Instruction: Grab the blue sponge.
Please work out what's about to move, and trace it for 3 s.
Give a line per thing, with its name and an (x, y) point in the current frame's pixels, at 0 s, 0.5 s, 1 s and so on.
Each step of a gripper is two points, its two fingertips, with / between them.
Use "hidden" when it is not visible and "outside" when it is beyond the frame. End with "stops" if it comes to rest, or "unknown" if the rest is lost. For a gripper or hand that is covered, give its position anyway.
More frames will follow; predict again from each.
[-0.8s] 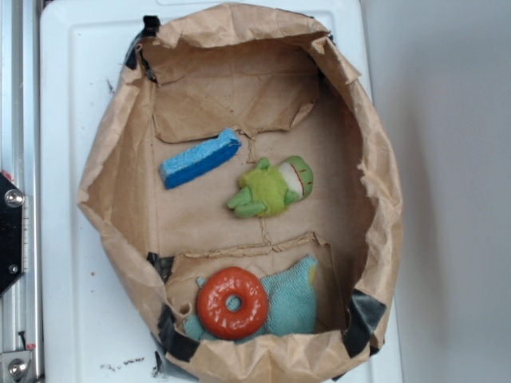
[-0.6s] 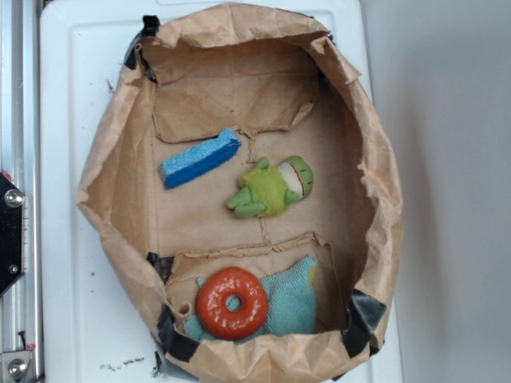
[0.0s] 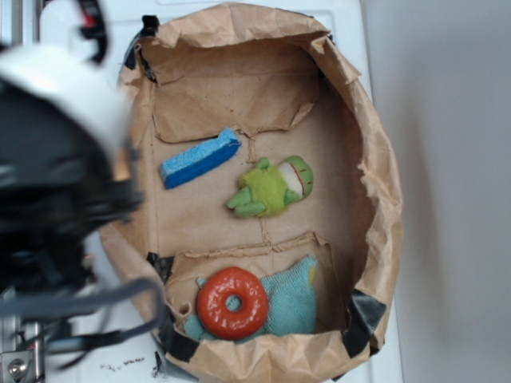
blue sponge: (200, 158) (200, 158) (200, 158) (200, 158) (201, 162) (200, 170) (199, 176)
black robot gripper: (68, 164)/(68, 231) (168, 117)/(163, 182) (210, 113)/(207, 172) (221, 125)/(224, 177) (218, 144)/(224, 172) (220, 154)/(224, 183) (222, 160)/(224, 189)

